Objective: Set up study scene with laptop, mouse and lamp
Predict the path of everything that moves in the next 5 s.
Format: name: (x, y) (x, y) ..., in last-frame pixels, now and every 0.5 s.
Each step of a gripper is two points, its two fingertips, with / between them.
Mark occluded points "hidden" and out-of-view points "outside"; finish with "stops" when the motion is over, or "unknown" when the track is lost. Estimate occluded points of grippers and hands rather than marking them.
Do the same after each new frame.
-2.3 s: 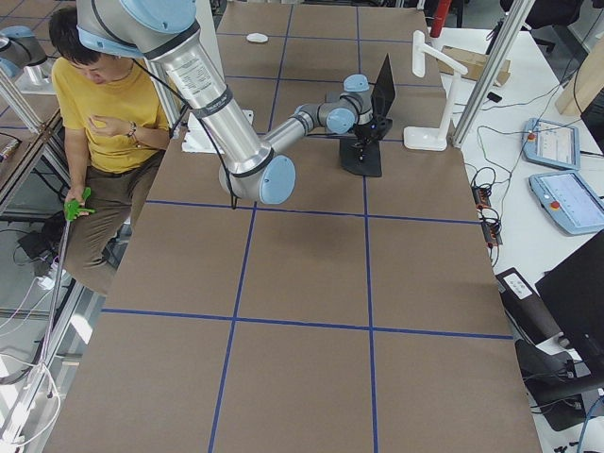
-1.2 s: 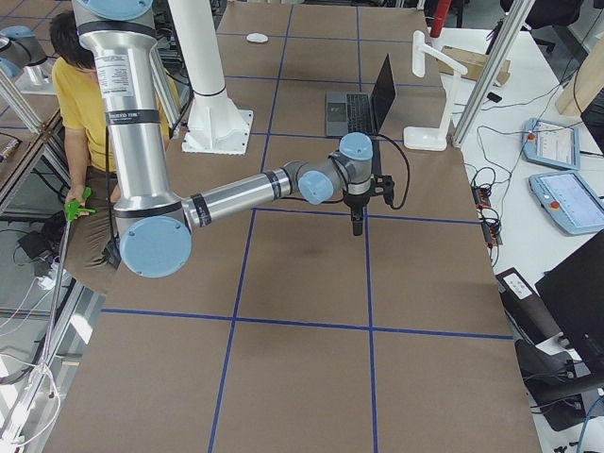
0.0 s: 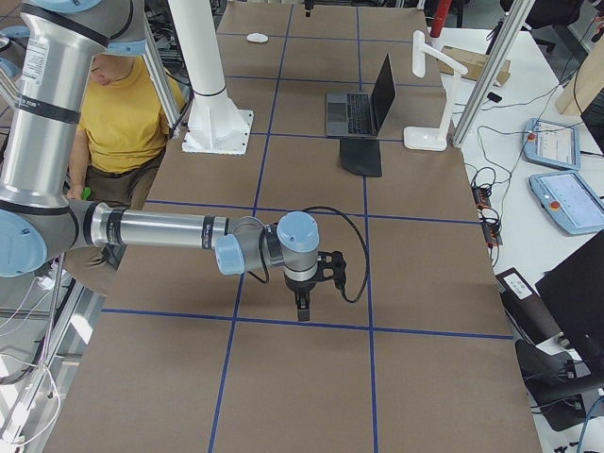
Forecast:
robot's left gripper: (311, 11)/(308, 18) (289, 5)/(286, 14) (279, 9)/(277, 18) (271, 15)/(268, 24) (267, 19)/(263, 27) (265, 20)/(262, 28) (261, 24)/(259, 33) (257, 26)/(253, 35) (256, 28)/(251, 37) stops

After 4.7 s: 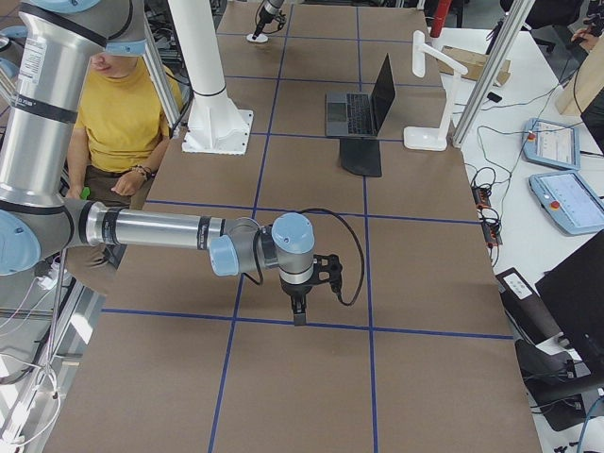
white computer mouse: (257, 38) (257, 38) (257, 38) (257, 39) (257, 42) (258, 45) (266, 54) (275, 64) (286, 74) (303, 89) (324, 105)
robot's left gripper: (257, 32)/(252, 40) (256, 33)/(252, 41) (255, 35)/(252, 41) (255, 36)/(252, 41) (254, 39)/(252, 44) (254, 44)/(252, 48) (256, 49)/(254, 52) (267, 61)/(266, 65) (281, 73)/(281, 78) (299, 87)/(299, 93) (318, 103)/(320, 109)

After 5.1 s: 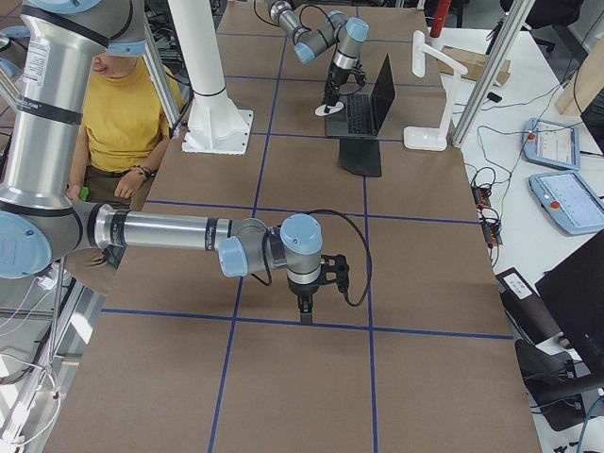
white computer mouse: (329, 109) (343, 116) (356, 124) (365, 131) (366, 136) (367, 142) stops
robot's left gripper: (323, 106)/(325, 113) (340, 114)/(343, 122) (353, 122)/(356, 131) (359, 128)/(362, 137) (359, 132)/(362, 141) (359, 131)/(363, 143) (359, 125)/(363, 138) (355, 97)/(357, 108) (356, 50)/(353, 60) (363, 14)/(357, 23) outside/(347, 6)
robot's right gripper: (305, 289)/(307, 320) (305, 289)/(307, 320) (304, 289)/(306, 320) (304, 289)/(306, 320) (304, 289)/(306, 320) (304, 289)/(306, 320) (306, 289)/(308, 319) (311, 289)/(314, 320) (320, 285)/(324, 316) (343, 279)/(349, 309) (368, 277)/(375, 307)

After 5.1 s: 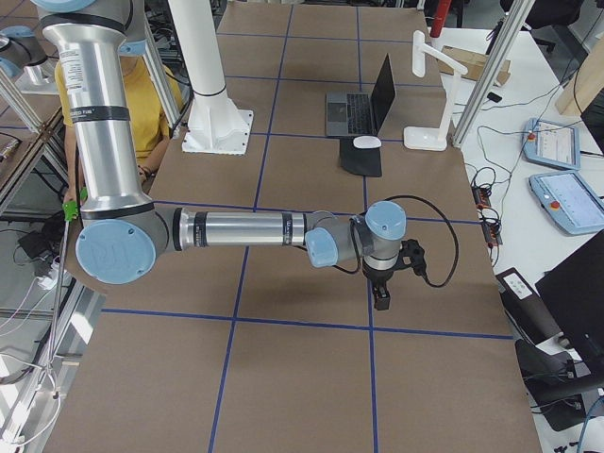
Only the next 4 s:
robot's left gripper: outside/(347, 5) outside outside stops
robot's right gripper: (371, 277)/(378, 306) (376, 270)/(385, 298) (377, 266)/(384, 296) (370, 279)/(372, 312) (353, 289)/(353, 321) (349, 289)/(349, 322) (351, 288)/(352, 321) (352, 285)/(354, 317) (353, 279)/(356, 311)

